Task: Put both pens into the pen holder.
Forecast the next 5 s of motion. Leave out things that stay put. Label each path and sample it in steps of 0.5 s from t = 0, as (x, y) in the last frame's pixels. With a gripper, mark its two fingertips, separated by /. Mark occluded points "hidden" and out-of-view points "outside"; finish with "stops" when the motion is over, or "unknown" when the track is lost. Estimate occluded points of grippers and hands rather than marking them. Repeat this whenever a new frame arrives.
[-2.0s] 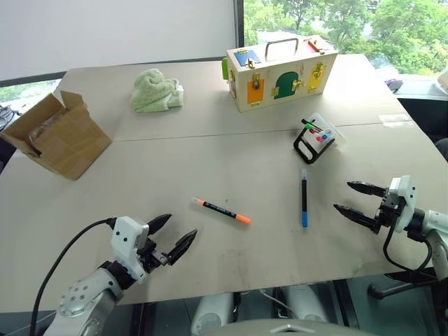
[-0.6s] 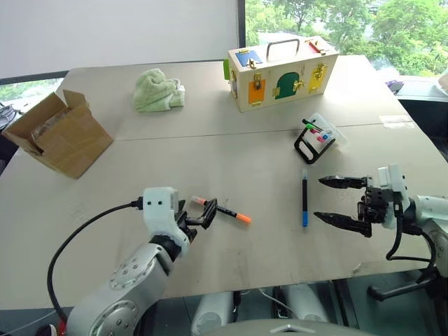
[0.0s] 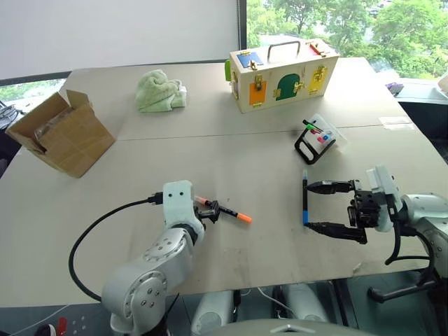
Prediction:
black pen with orange cap: (222, 210) (221, 213) (220, 216) (218, 219) (206, 226) (206, 226) (223, 200) (240, 174) (252, 152) (282, 127) (318, 91)
left gripper: (192, 204)/(216, 203) (194, 207)/(217, 207) (196, 212)/(217, 211) (199, 216)/(216, 216) (206, 214)/(211, 214) (206, 213)/(211, 213) (224, 186)/(229, 187) (242, 159)/(247, 162) (255, 137)/(259, 141) (237, 140)/(244, 151) (227, 148)/(237, 167)
right gripper: (306, 188)/(303, 224) (307, 184)/(305, 221) (309, 184)/(308, 220) (310, 184)/(309, 220) (310, 185)/(309, 221) (310, 185)/(309, 221) (286, 178)/(284, 204) (262, 171)/(260, 187) (242, 166)/(239, 171) (273, 140)/(270, 145) (312, 100)/(309, 107)

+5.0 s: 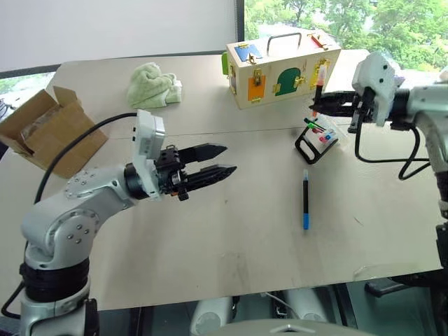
black pen with orange cap: (318, 91) (320, 109) (322, 119) (325, 131) stops
black pen with blue cap: (305, 198) (305, 198) (305, 198) (305, 198) (305, 198) (305, 198) (303, 197) (293, 178) (290, 84) (294, 94) (297, 107)
left gripper: (227, 148)/(237, 167) (230, 140)/(240, 161) (227, 127)/(240, 149) (231, 133)/(243, 154) (229, 152)/(239, 174) (223, 185)/(230, 208) (224, 183)/(230, 208) (223, 178)/(232, 202) (221, 164)/(232, 185) (218, 156)/(230, 178) (218, 154)/(230, 176)
right gripper: (312, 100)/(309, 107) (316, 109)/(313, 117) (318, 113)/(316, 122) (321, 106)/(314, 139) (308, 161)/(308, 192) (311, 181)/(291, 199) (302, 193)/(298, 197) (293, 174)/(288, 180) (291, 85)/(287, 91) (295, 95)/(291, 101) (297, 106)/(293, 111)

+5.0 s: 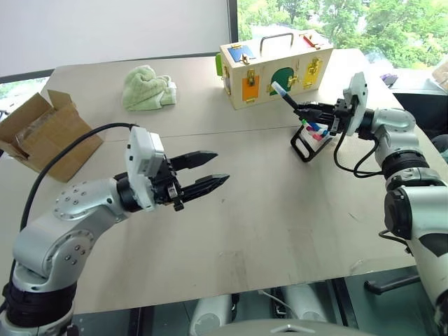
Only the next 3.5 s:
black pen with blue cap: (297, 107) (299, 104) (303, 114) (304, 117) (304, 117) (308, 120) (317, 127) (321, 130)
left gripper: (218, 154)/(230, 176) (218, 154)/(230, 176) (218, 155)/(229, 177) (216, 150)/(228, 171) (210, 136)/(226, 154) (206, 126)/(224, 141) (203, 121)/(221, 137) (203, 118)/(221, 134)
right gripper: (297, 106)/(293, 111) (299, 102)/(295, 107) (304, 97)/(294, 114) (309, 90)/(294, 116) (300, 89)/(289, 113) (291, 92)/(284, 112) (299, 94)/(291, 120) (306, 87)/(293, 124)

